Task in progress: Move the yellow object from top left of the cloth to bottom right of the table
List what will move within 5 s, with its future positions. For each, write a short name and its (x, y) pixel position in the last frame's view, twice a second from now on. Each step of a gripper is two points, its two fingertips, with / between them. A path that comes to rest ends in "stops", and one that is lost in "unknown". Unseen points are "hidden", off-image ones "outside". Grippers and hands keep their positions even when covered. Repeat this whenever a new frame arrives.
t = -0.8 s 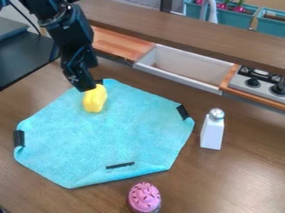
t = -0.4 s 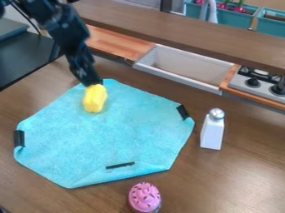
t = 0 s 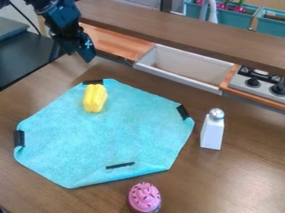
yellow toy bell pepper: (95, 98) (95, 98) (95, 98) (95, 98) (94, 96) (94, 90) (94, 85) (113, 102) (135, 129) (151, 147) (158, 153)
black robot gripper: (71, 54)/(89, 61) (66, 71)/(92, 76) (71, 85)/(97, 89) (74, 90)/(100, 93) (77, 92)/(102, 94) (78, 89)/(103, 91) (80, 86)/(104, 88) (98, 100)/(122, 105) (121, 124)/(144, 134) (138, 141)/(159, 153) (146, 147)/(164, 160)

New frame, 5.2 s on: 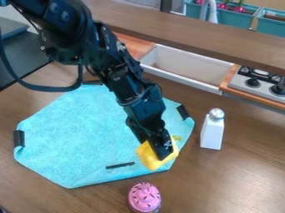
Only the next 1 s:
yellow toy bell pepper: (158, 153) (169, 163) (180, 173)
turquoise cloth: (102, 133) (106, 135) (110, 137)
black robot gripper: (145, 146)/(163, 159) (157, 161)/(174, 176) (168, 176)/(184, 193)

